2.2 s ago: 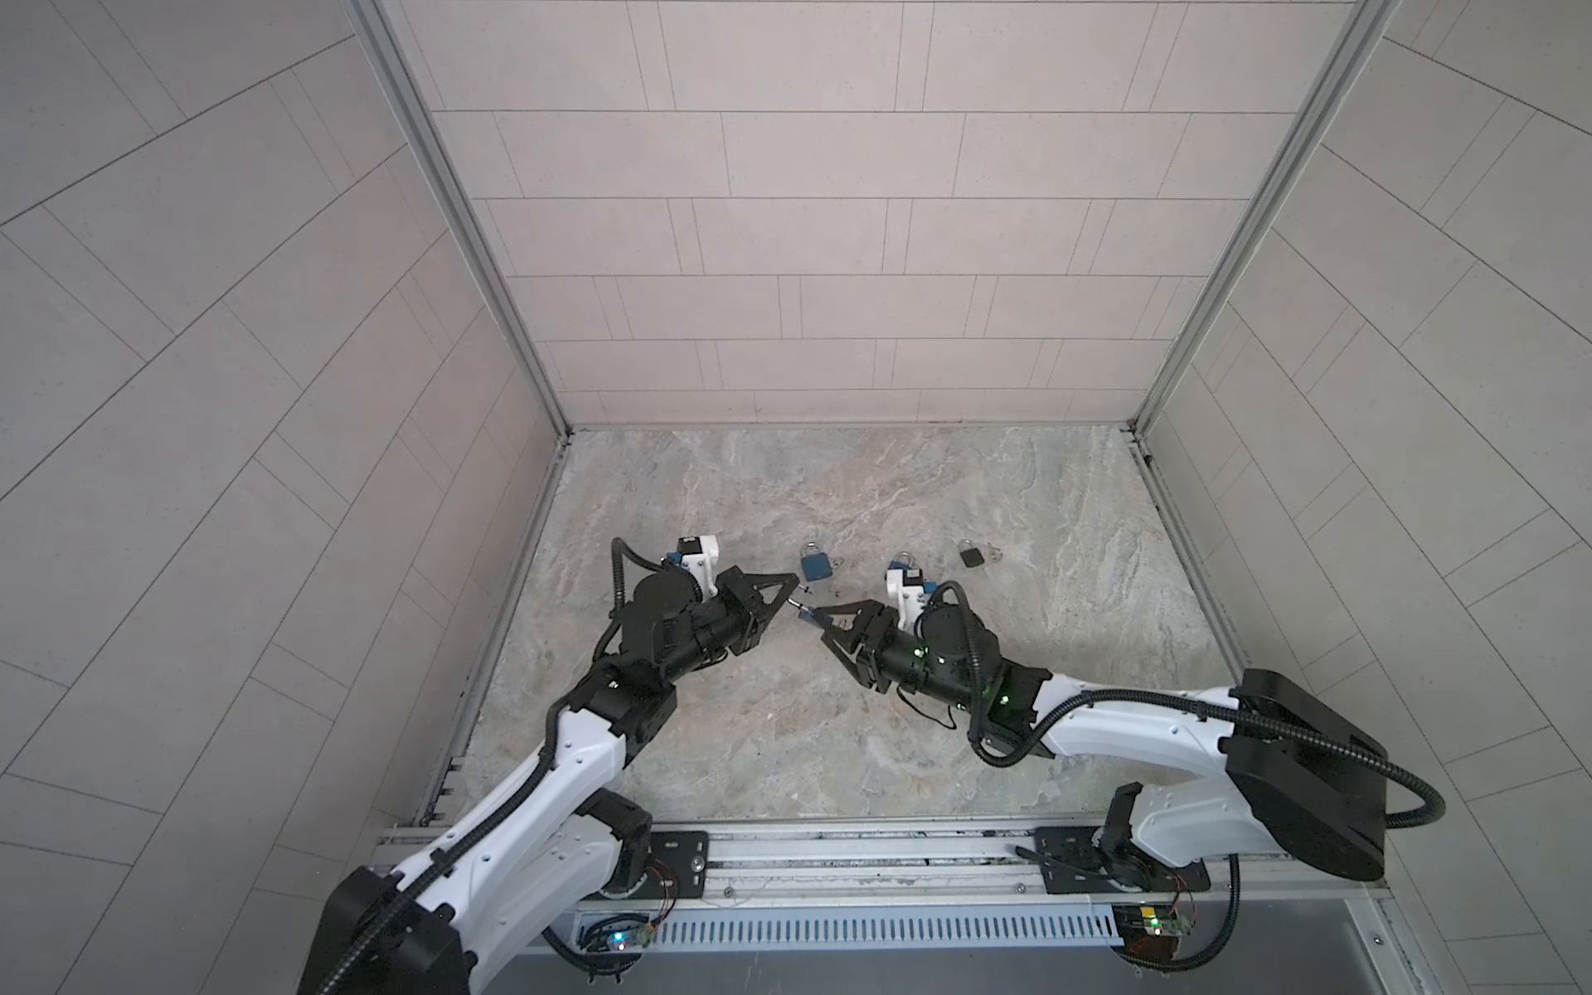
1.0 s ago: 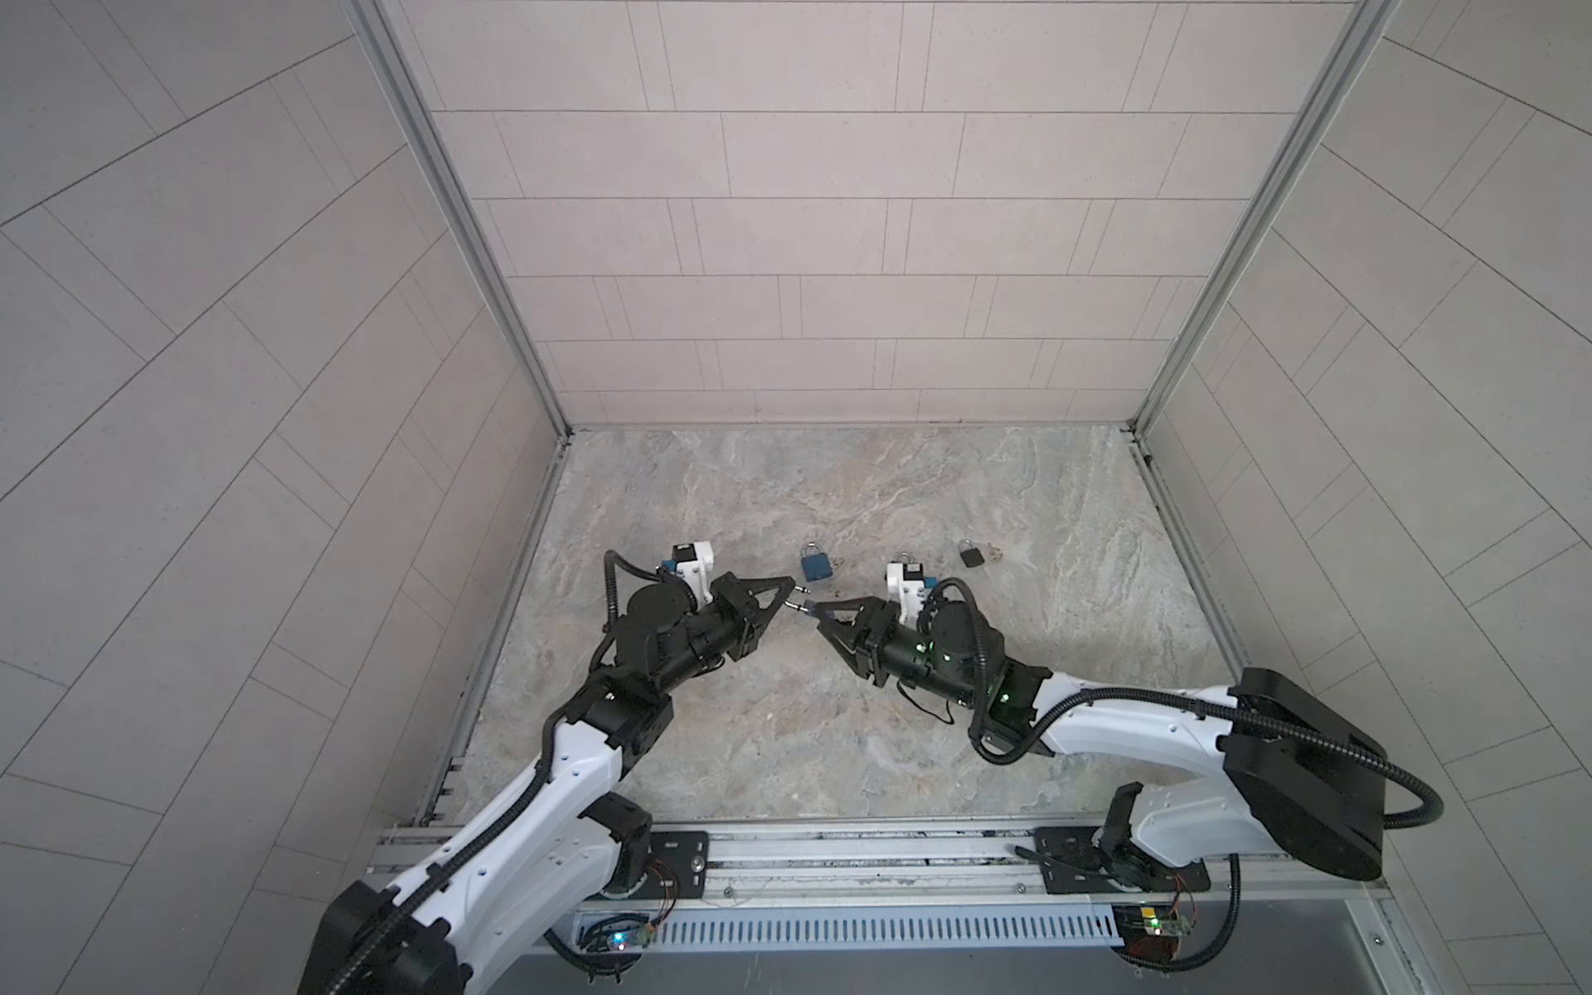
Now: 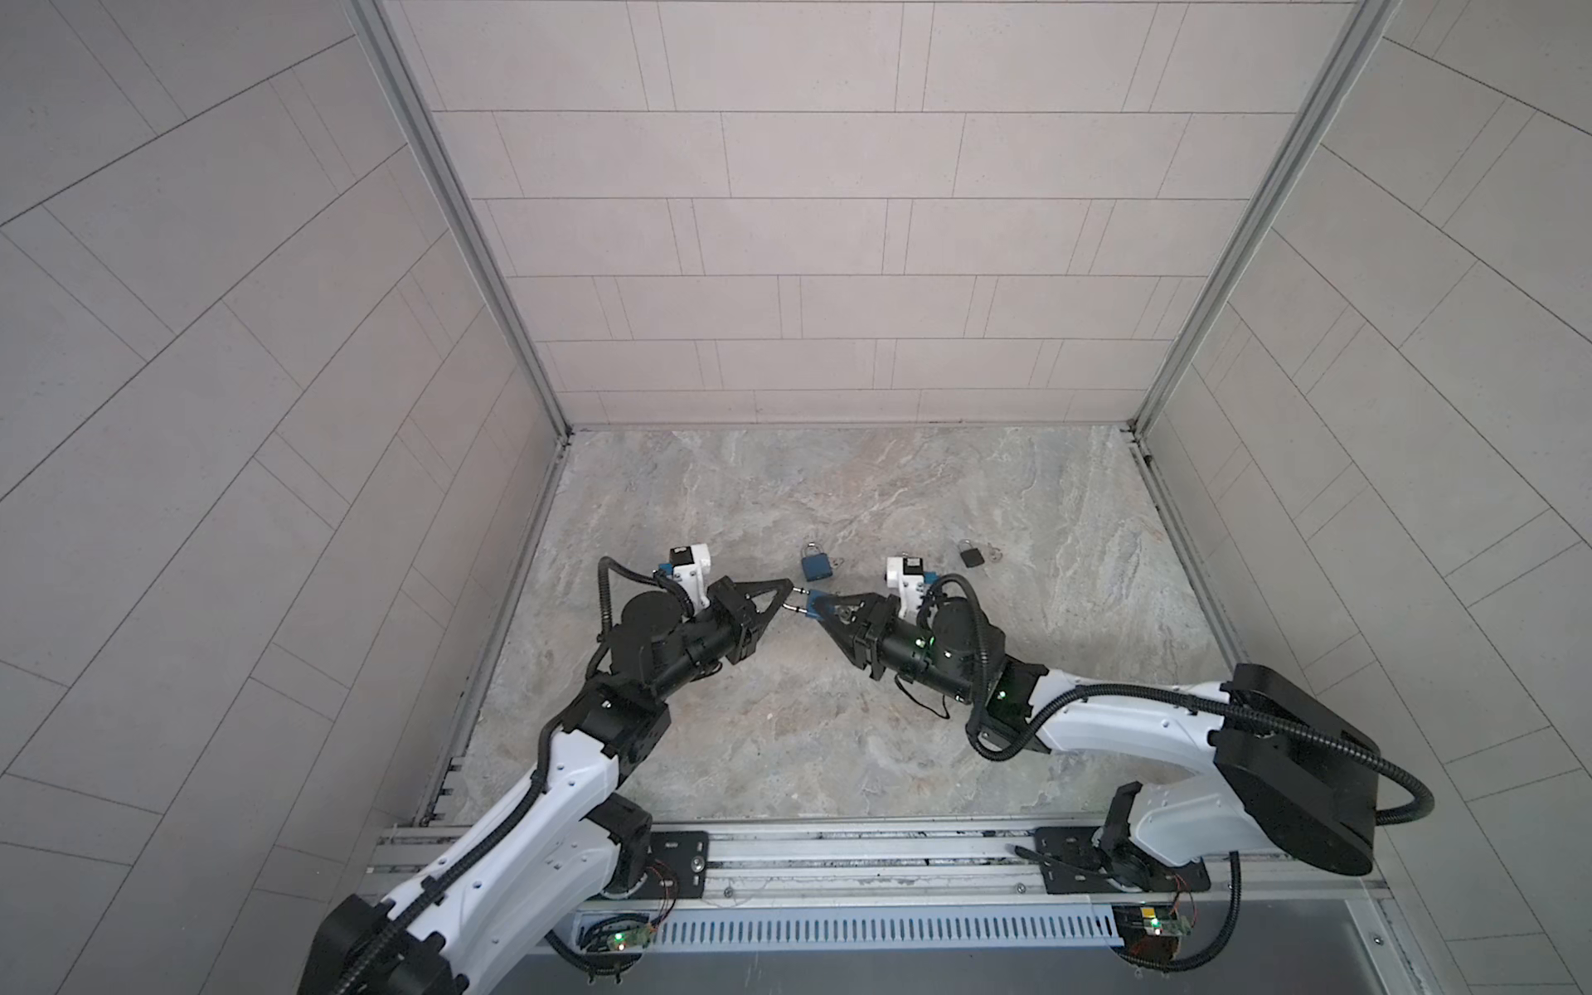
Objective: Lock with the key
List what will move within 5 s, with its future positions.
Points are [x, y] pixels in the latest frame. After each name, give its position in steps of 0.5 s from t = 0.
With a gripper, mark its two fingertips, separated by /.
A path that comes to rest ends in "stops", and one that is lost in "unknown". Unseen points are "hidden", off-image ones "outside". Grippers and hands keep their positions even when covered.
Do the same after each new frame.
blue padlock: [813, 604] [813, 599] [808, 592] [798, 584] [791, 574] [785, 570] [777, 561] [769, 550] [776, 554] [783, 561] [797, 578]
left gripper: [791, 587]/[789, 582] [789, 587]/[786, 582] [784, 582]/[779, 577] [775, 574]/[770, 569] [766, 569]/[761, 564] [762, 561]/[757, 556] [757, 553]/[752, 548] [752, 545]/[747, 540] [759, 548]/[754, 543] [768, 551]/[763, 546] [785, 562]/[780, 557]
right gripper: [816, 612]/[818, 597] [816, 604]/[821, 595] [811, 592]/[816, 587] [801, 582]/[806, 577] [793, 574]/[798, 569] [789, 570]/[794, 565] [780, 561]/[786, 556] [769, 550]/[777, 545] [776, 554]/[781, 549] [775, 563]/[782, 556] [780, 582]/[790, 572]

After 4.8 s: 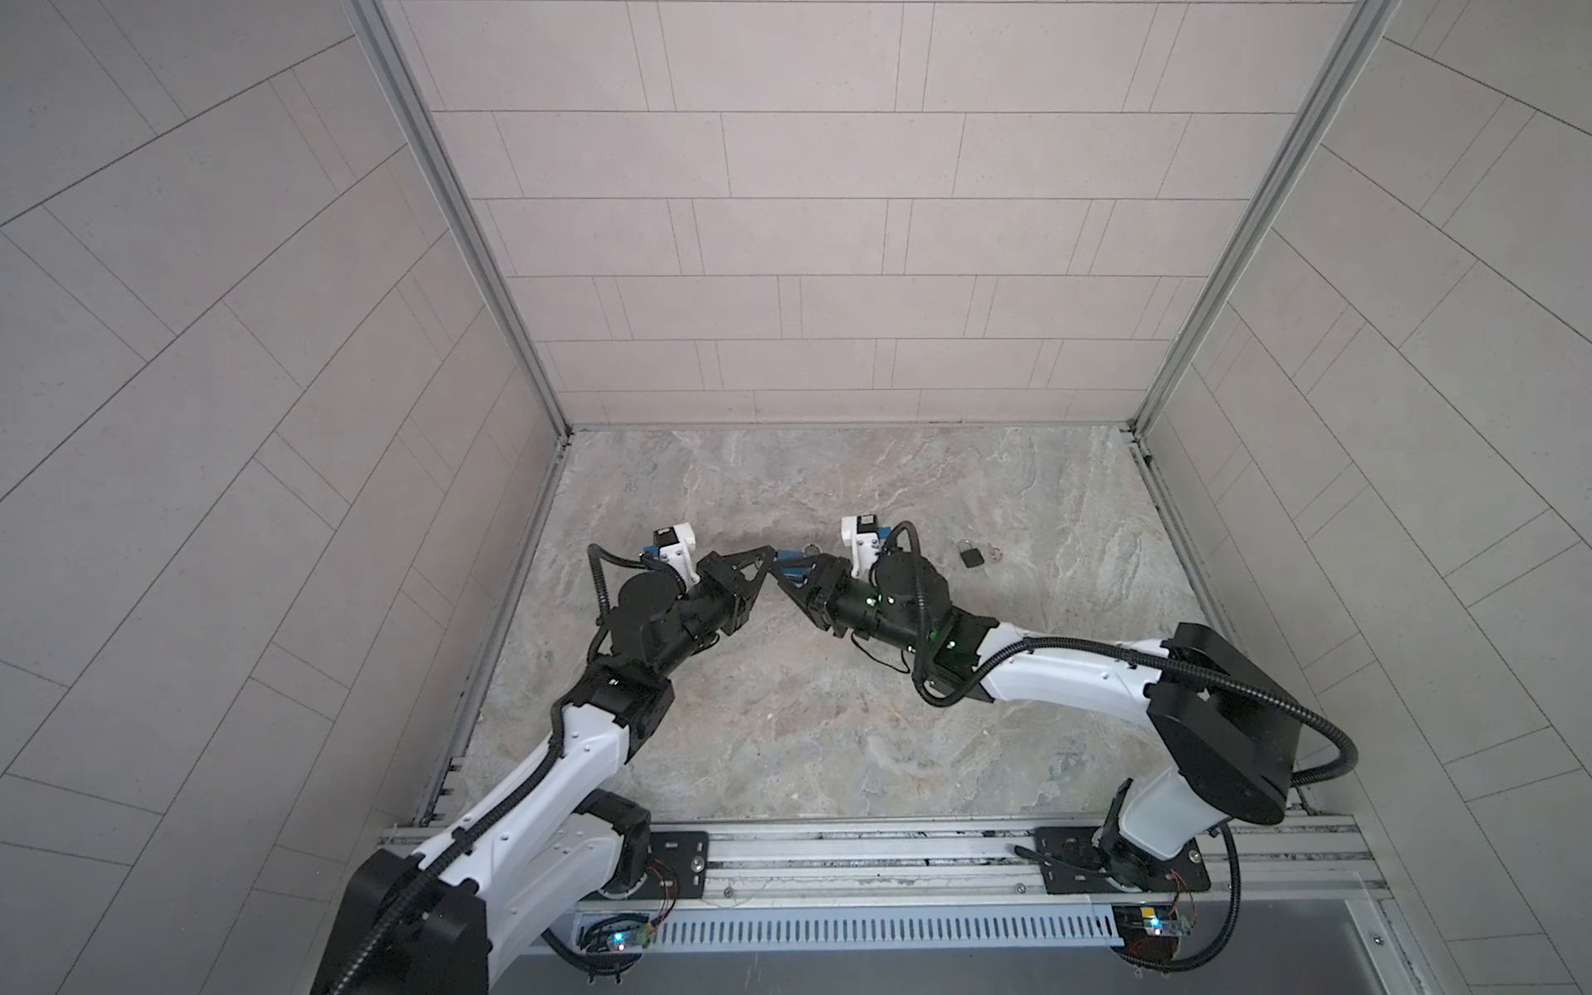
blue padlock: [789, 567] [811, 595] [814, 596] [817, 597] [818, 597] [815, 592] [799, 580] [781, 587] [764, 595] [768, 573] [765, 574]
small silver key: hidden hidden hidden [836, 609] [835, 609] [840, 611] [873, 614] [903, 614] [933, 614] [926, 635] [929, 643]
left gripper: [774, 552]/[769, 547] [801, 577]/[796, 572] [804, 578]/[799, 573] [807, 579]/[802, 574] [808, 580]/[803, 575] [806, 575]/[802, 570] [793, 563]/[789, 559] [778, 573]/[773, 569] [764, 582]/[756, 580] [770, 560]/[763, 560] [769, 563]/[762, 563]
right gripper: [774, 572]/[784, 562] [789, 597]/[799, 587] [808, 602]/[816, 594] [828, 607]/[834, 602] [835, 609]/[840, 604] [843, 611]/[847, 606] [875, 615]/[878, 610] [905, 616]/[908, 611] [935, 617]/[938, 612] [931, 638]/[933, 633] [934, 646]/[937, 641]

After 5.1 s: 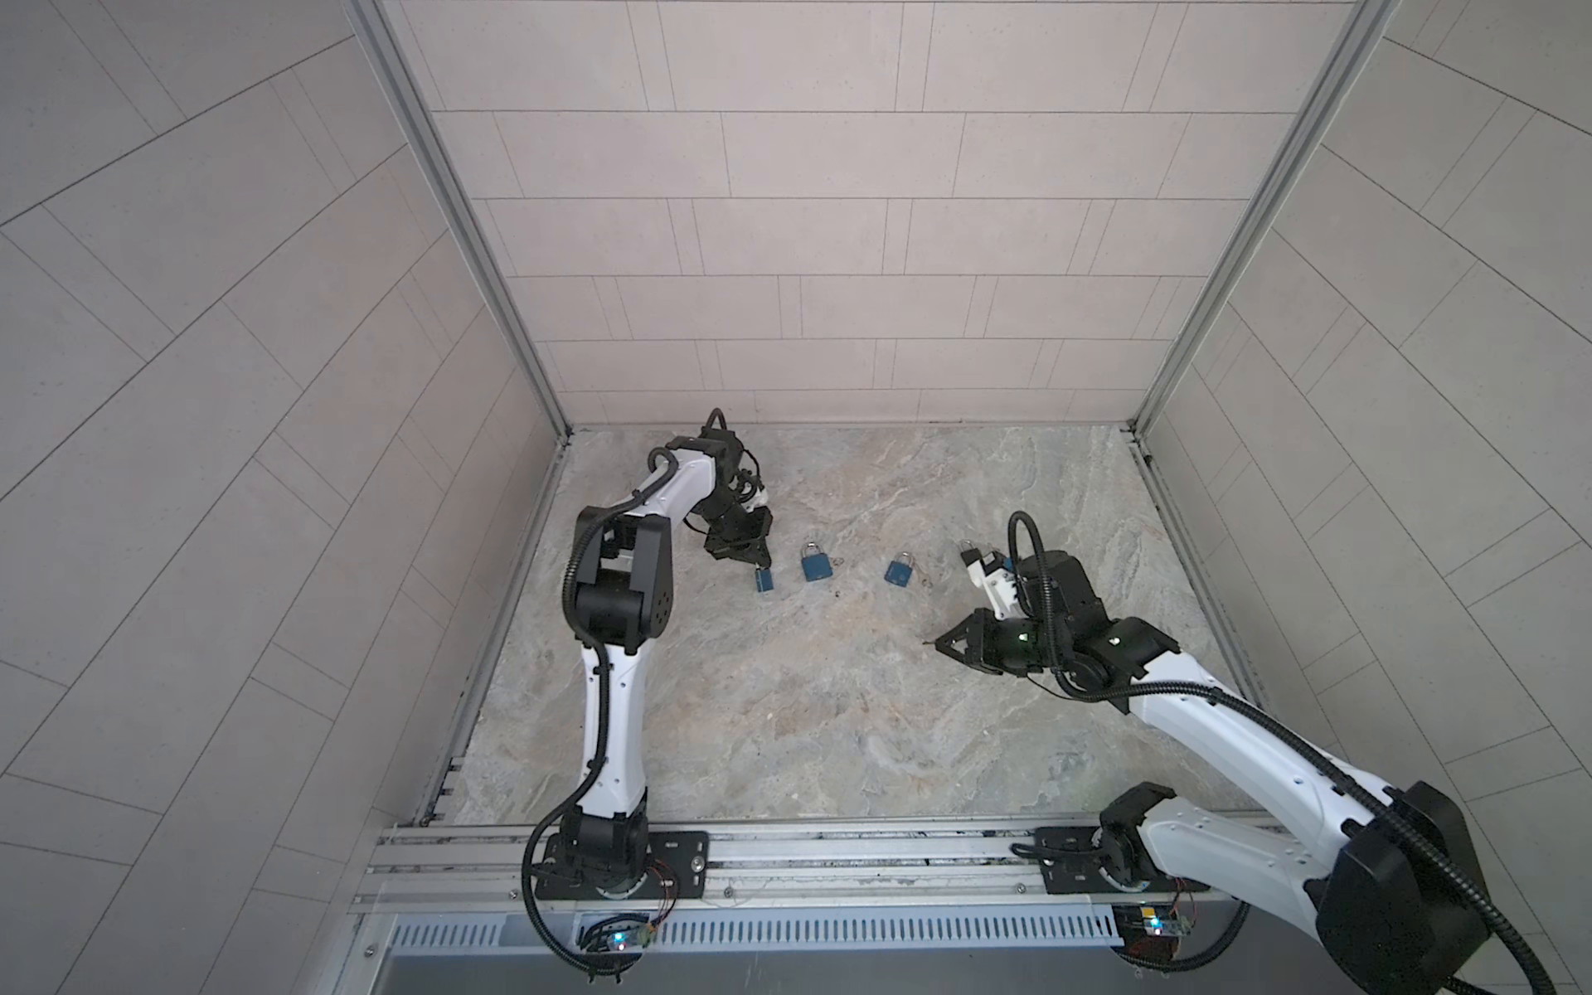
blue padlock: [764, 575] [746, 575] [739, 577] stops
small silver key: [930, 644] [925, 652] [920, 652] [918, 652] [917, 638] [916, 604] [892, 581] hidden hidden hidden hidden
left gripper: [769, 565]/[761, 565] [749, 562]/[741, 562] [745, 565]/[737, 565] [743, 563]/[730, 563] [742, 534]/[719, 530] [725, 483]/[713, 461] [713, 550]/[696, 515] [703, 596]/[676, 560] [685, 605]/[653, 570] [677, 611]/[644, 578] [673, 610]/[641, 577]
right gripper: [935, 647]/[938, 642] [930, 654]/[933, 649] [925, 654]/[927, 649] [922, 654]/[925, 649] [920, 641]/[922, 636] [918, 609]/[921, 604] [892, 584]/[894, 579] [836, 574]/[838, 569] [795, 579]/[798, 574] [760, 590]/[763, 583] [753, 595]/[756, 581]

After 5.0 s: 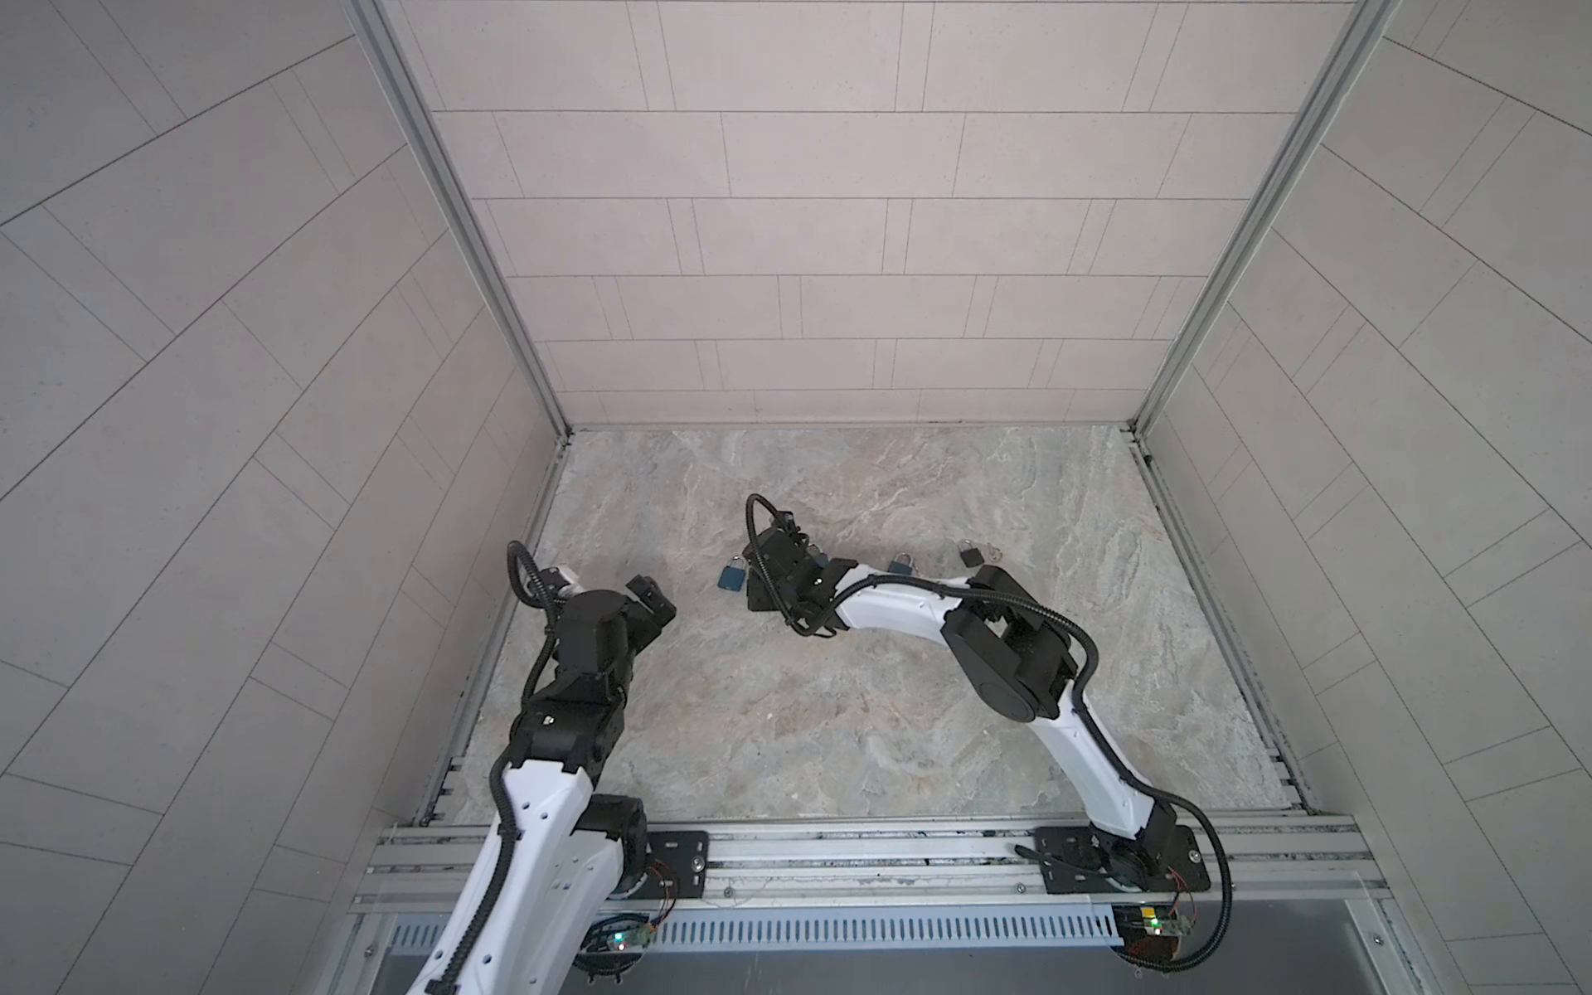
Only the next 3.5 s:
left gripper: [674, 609]/[642, 577] [664, 611]/[632, 575] [664, 596]/[622, 574] [670, 579]/[602, 584] [672, 569]/[597, 583] stops
right gripper: [754, 595]/[756, 582] [750, 602]/[746, 572] [820, 581]/[814, 540] [946, 558]/[943, 520] [1031, 600]/[1034, 562] [1041, 610]/[1049, 574] [1030, 603]/[1037, 568] [1020, 598]/[1023, 564]

